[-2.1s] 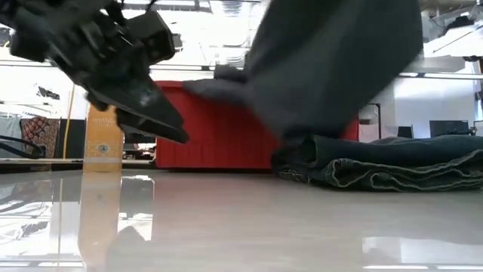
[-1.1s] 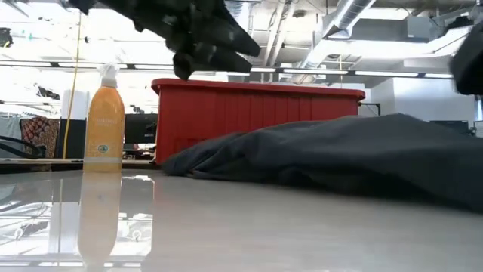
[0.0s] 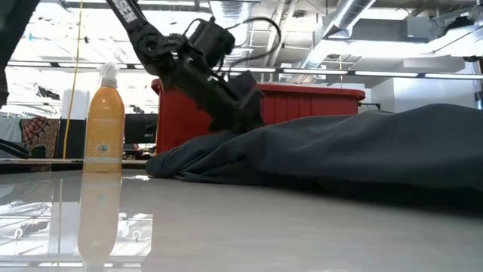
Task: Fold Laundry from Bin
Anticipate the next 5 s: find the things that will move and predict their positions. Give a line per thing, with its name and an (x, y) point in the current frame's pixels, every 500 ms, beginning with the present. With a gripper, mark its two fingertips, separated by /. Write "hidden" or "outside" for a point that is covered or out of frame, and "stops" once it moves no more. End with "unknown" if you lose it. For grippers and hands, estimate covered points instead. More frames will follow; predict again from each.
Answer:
dark gray drawstring shorts: (355, 155) (355, 155) (310, 145) (269, 142) (248, 147) (245, 150) (245, 150) (247, 147) (248, 130) (245, 116) (245, 174)
robot's left gripper: (263, 132)/(275, 130) (264, 147)/(270, 147) (269, 60)/(269, 60) (181, 56)/(181, 56) (135, 104)/(135, 104) (130, 102)/(130, 102) (137, 106)/(137, 106) (135, 105)/(135, 105) (157, 47)/(157, 47) outside outside

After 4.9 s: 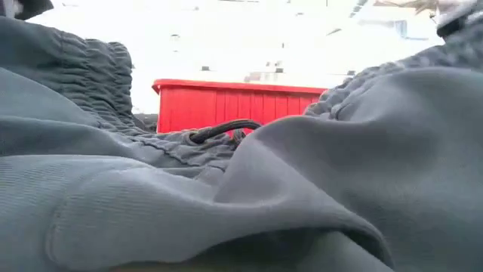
dark gray drawstring shorts: (245, 174) (245, 174) (245, 174) (245, 174) (249, 172) (253, 174) (247, 130) (242, 124) (237, 129) (234, 131) (232, 128)
robot's left gripper: (18, 9)/outside (85, 47)/(73, 19) (115, 76)/(97, 33) (127, 105)/(110, 52) (128, 102)/(105, 45) (123, 118)/(120, 111) outside outside outside outside outside
robot's right gripper: outside outside outside outside outside outside outside outside outside (418, 86)/(415, 84) (288, 49)/(286, 46)

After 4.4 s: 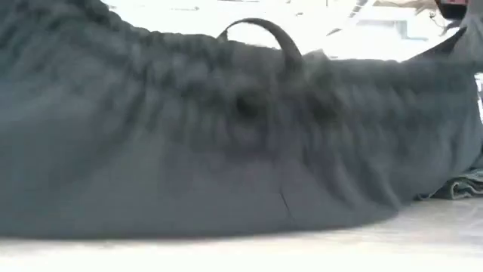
dark gray drawstring shorts: (234, 132) (233, 128) (231, 125) (230, 121) (236, 148) (241, 173) (229, 160) (208, 149) (201, 144) stops
robot's left gripper: outside outside outside outside outside (73, 51)/(55, 26) (89, 168)/(81, 166) (98, 163)/(98, 169) (110, 92)/(105, 83) (70, 131)/(59, 122) outside
robot's right gripper: (428, 68)/(425, 67) (315, 69)/(313, 66) (364, 52)/(360, 50) outside outside outside outside (328, 32)/(315, 42) (209, 40)/(207, 53) (158, 45)/(159, 47) (182, 76)/(182, 78)

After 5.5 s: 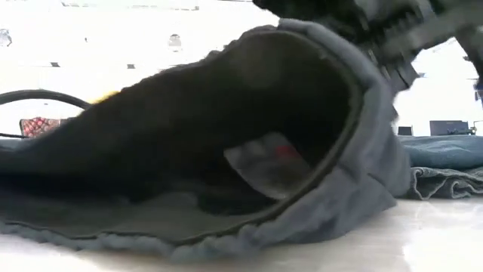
dark gray drawstring shorts: (219, 151) (253, 155) (253, 155) (253, 155) (253, 155) (253, 155) (253, 155) (253, 155) (249, 157) (244, 159) (239, 162)
folded blue jeans: (408, 166) (408, 166) (408, 166) (408, 166) (408, 166) (408, 166) (408, 166) (408, 166) (403, 166) (396, 165) (390, 165)
robot's left gripper: outside outside outside outside outside outside outside outside (362, 7)/outside (352, 38)/outside (381, 109)/outside
robot's right gripper: (250, 148)/(249, 148) (280, 130)/(279, 131) (307, 62)/(305, 65) (371, 107)/(357, 101) (376, 120)/(348, 106) (367, 117)/(341, 102) (374, 114)/(347, 98) (369, 116)/(343, 101) (368, 129)/(338, 116) (345, 156)/(321, 135) (328, 145)/(325, 142)

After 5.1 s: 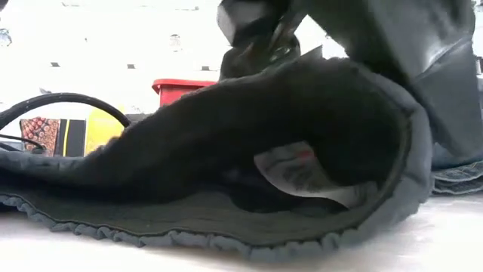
dark gray drawstring shorts: (238, 162) (194, 166) (173, 145) (158, 107) (146, 97) (121, 105) (83, 128) (75, 146) (68, 162) stops
robot's left gripper: (366, 124)/(472, 93) (316, 166)/(358, 169) (328, 144)/(328, 144) (278, 17)/(278, 17) outside outside outside outside outside outside outside
robot's right gripper: (328, 146)/(327, 146) (327, 147)/(327, 147) (327, 148)/(327, 147) (329, 140)/(329, 140) (332, 69)/(332, 69) (260, 29)/(260, 29) (151, 61)/(151, 61) (111, 93)/(113, 89) (126, 88)/(130, 74) (182, 68)/(177, 77) (36, 50)/(37, 51)

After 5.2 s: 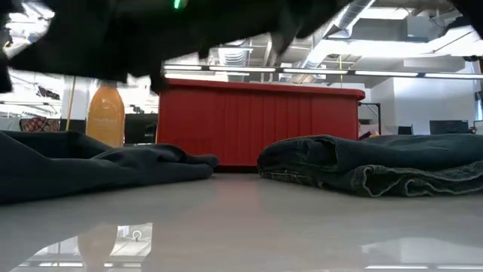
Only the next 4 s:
dark gray drawstring shorts: (68, 164) (75, 170) (148, 154) (177, 147) (177, 147) (177, 147) (177, 147) (177, 152) (174, 188)
robot's left gripper: (21, 72)/(10, 77) (33, 68)/(28, 68) (94, 78)/(93, 77) (143, 137)/(143, 138) (90, 133)/(90, 136) (88, 104)/(89, 107) (130, 27)/(123, 20) (130, 40)/(123, 33) (137, 44)/(132, 37)
robot's right gripper: (31, 48)/(32, 49) outside/(0, 200) (224, 109)/(224, 110) (217, 39)/(217, 39) (222, 21)/(222, 22) (219, 7)/(219, 9) outside (298, 101)/(217, 64) (341, 207)/(195, 112)

